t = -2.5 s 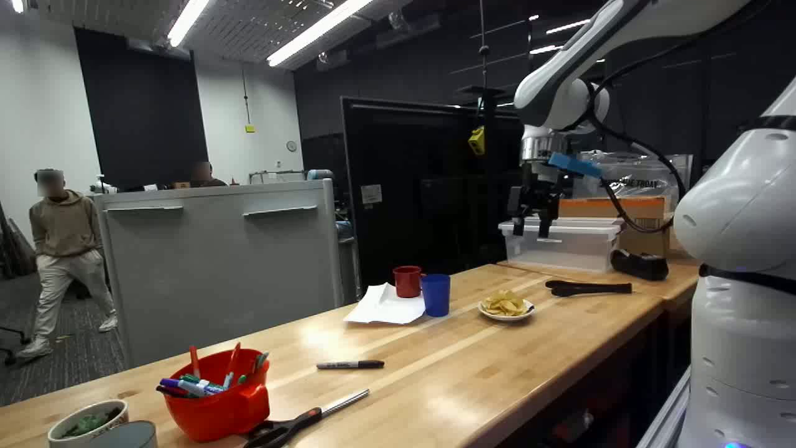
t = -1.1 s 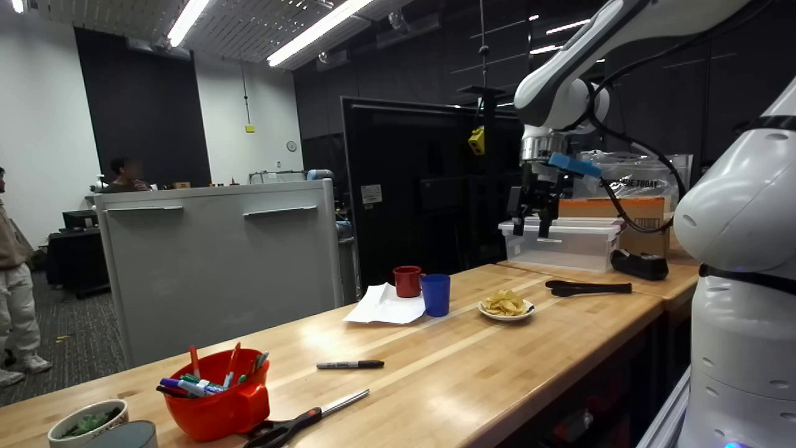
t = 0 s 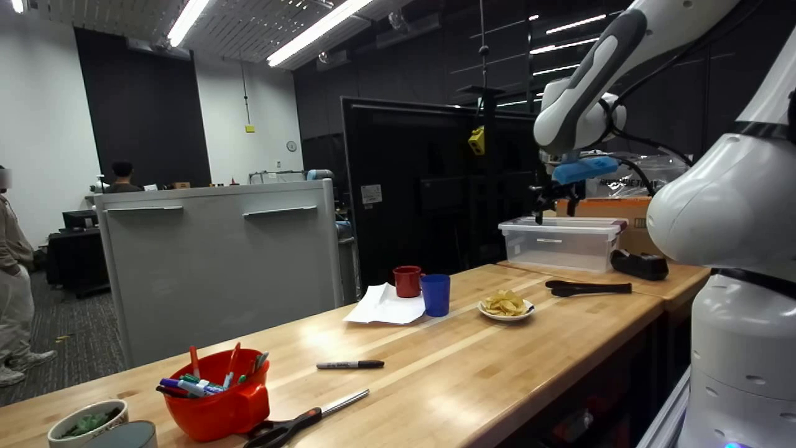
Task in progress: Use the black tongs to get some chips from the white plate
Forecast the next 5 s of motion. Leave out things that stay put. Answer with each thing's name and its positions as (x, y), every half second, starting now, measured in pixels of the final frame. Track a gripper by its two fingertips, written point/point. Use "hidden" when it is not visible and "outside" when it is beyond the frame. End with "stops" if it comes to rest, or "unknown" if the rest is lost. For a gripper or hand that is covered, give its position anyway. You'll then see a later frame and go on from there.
gripper: (569, 218)/(540, 226) (586, 230)/(560, 238) (598, 220)/(571, 229) (575, 230)/(542, 228) (566, 233)/(534, 226) (560, 235)/(532, 225) (563, 237)/(543, 226) (566, 248)/(549, 238) (571, 266)/(554, 258) (583, 278)/(566, 270) (588, 282)/(571, 274)

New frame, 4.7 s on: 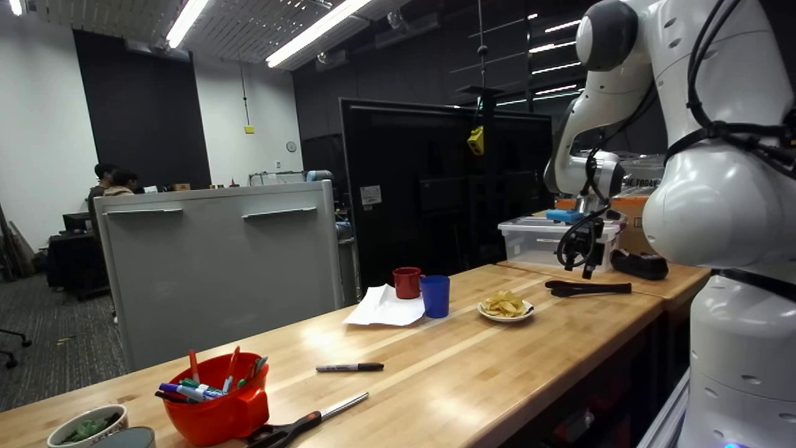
black tongs: (585, 289) (585, 289) (585, 289) (585, 289) (585, 289) (585, 289) (577, 282) (557, 259) (543, 250) stops
gripper: (585, 280)/(569, 272) (589, 282)/(572, 274) (594, 285)/(578, 278) (600, 290)/(584, 283) (603, 292)/(587, 286) (596, 292)/(588, 289) (591, 286)/(581, 282) (568, 262)/(560, 258) (554, 253)/(544, 248) stops

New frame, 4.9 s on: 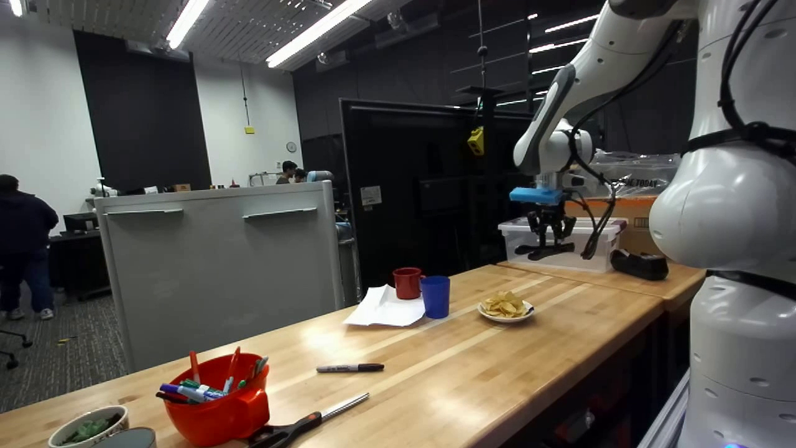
black tongs: (544, 251) (538, 251) (534, 252) (539, 257) (539, 261) (535, 264) (534, 271) (524, 278) (522, 283) (532, 287) (539, 290)
gripper: (557, 251)/(544, 248) (549, 250)/(535, 248) (546, 252)/(533, 250) (551, 258)/(537, 256) (550, 261)/(536, 260) (546, 263)/(532, 262) (545, 271)/(531, 270) (536, 278)/(523, 276) (537, 283)/(523, 282) (547, 290)/(533, 288) (548, 290)/(539, 289)

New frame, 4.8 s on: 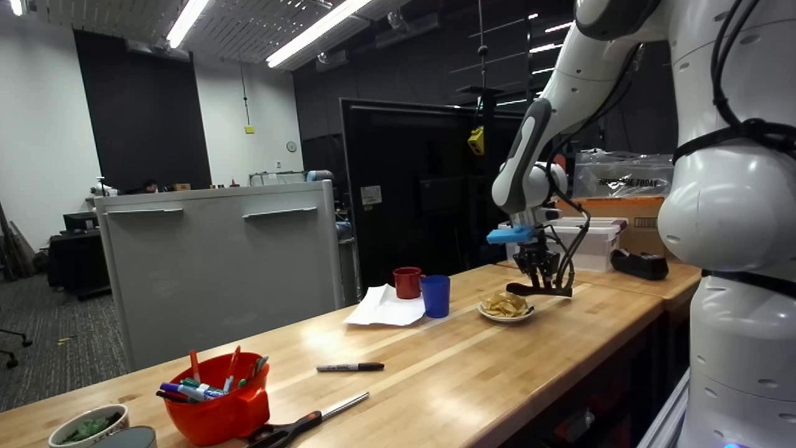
gripper: (548, 290)/(538, 289) (548, 290)/(540, 289) (554, 289)/(537, 287) (557, 289)/(539, 287) (559, 284)/(533, 281) (558, 285)/(531, 282) (556, 286)/(529, 283) (557, 288)/(529, 285) (557, 288)/(529, 285) (561, 292)/(534, 289) (561, 304)/(535, 302)

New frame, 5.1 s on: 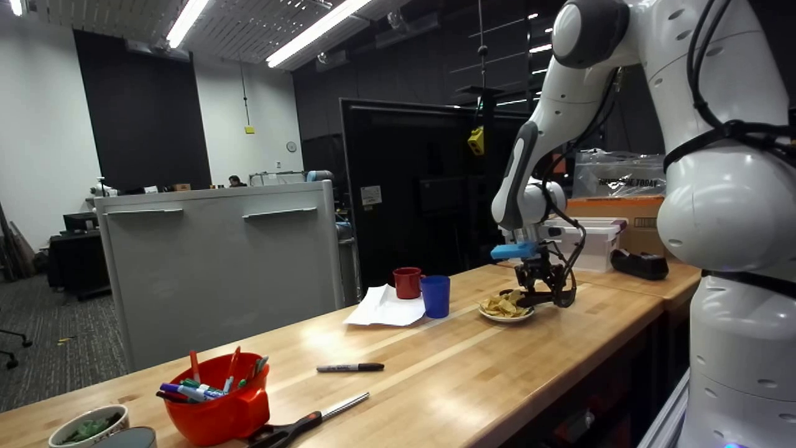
black tongs: (536, 296) (534, 296) (533, 295) (531, 295) (531, 295) (531, 295) (531, 295) (545, 282) (559, 267) (564, 251) (560, 238)
yellow chips: (510, 301) (509, 301) (509, 300) (509, 300) (509, 300) (509, 299) (509, 299) (521, 288) (539, 273) (543, 256) (536, 242)
gripper: (557, 304)/(535, 302) (551, 303)/(534, 301) (550, 303)/(534, 301) (549, 302)/(532, 299) (545, 302)/(533, 300) (544, 301)/(534, 299) (544, 301)/(534, 299) (557, 290)/(546, 288) (573, 273)/(562, 271) (577, 259)/(567, 256) (570, 245)/(560, 242)

